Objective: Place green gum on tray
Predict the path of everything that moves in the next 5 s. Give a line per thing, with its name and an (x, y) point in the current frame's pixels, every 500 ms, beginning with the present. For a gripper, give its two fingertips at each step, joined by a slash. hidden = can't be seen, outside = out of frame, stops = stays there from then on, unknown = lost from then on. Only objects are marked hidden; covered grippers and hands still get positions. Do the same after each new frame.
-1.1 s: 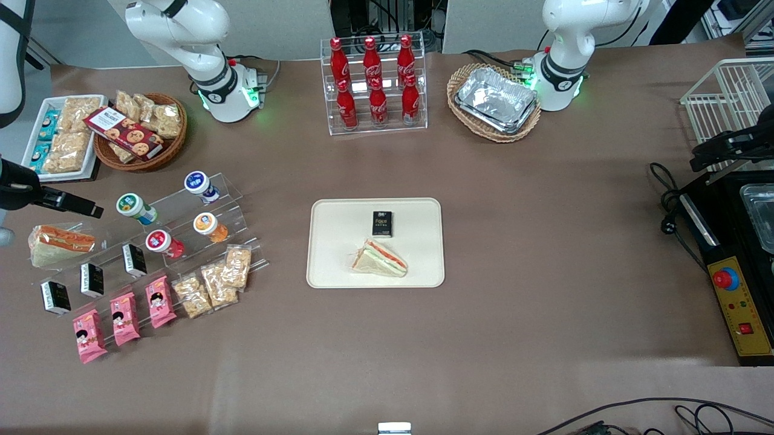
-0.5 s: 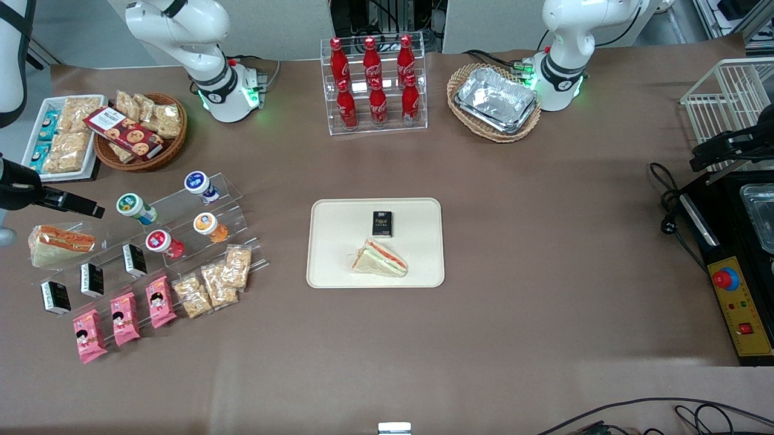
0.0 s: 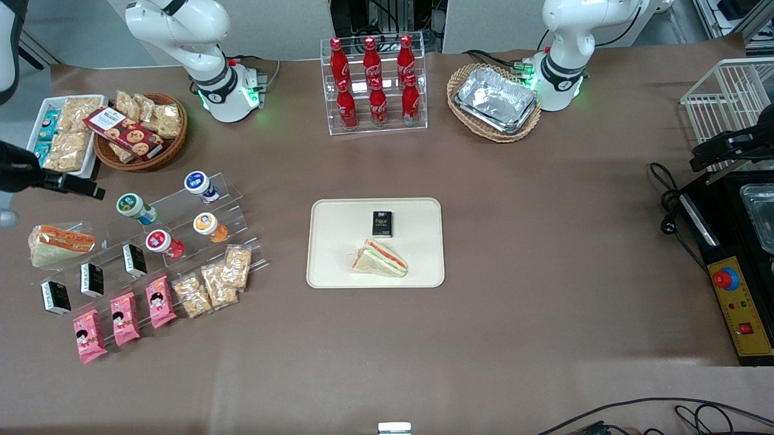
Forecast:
green gum bottle: (137, 209) (137, 209) (137, 209) (137, 209) (137, 209) (137, 209) (137, 209) (134, 206) (122, 192) (180, 187) (233, 200)
gripper: (66, 189)/(103, 196) (81, 164)/(119, 167) (88, 166)/(125, 165) (95, 183)/(132, 182) (104, 197)/(139, 197) (112, 204)/(146, 203) (119, 207)/(145, 207) (122, 207)/(143, 207) (104, 188)/(128, 188) (164, 180)/(186, 184) (222, 194)/(243, 200)

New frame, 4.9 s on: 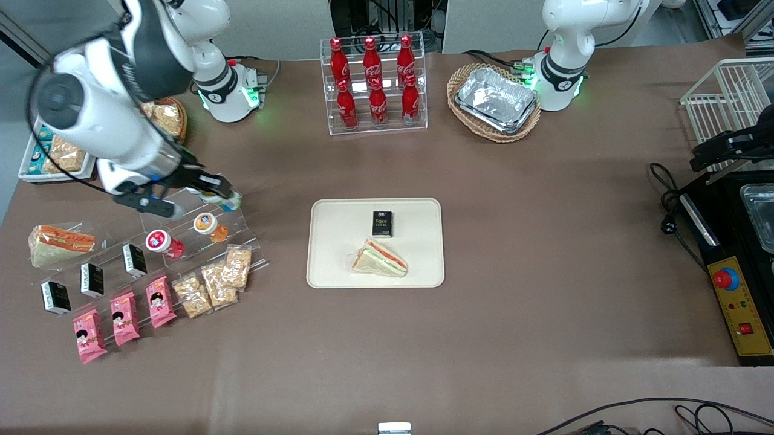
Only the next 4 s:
green gum bottle: (221, 196) (278, 214) (312, 220) (326, 222) stops
gripper: (208, 190)/(230, 196) (267, 207)/(287, 215) (301, 214)/(320, 222) (318, 219)/(336, 227) (325, 218)/(342, 226) (319, 214)/(347, 227) (282, 216)/(311, 231) (172, 225)/(205, 238) (84, 222)/(122, 230)

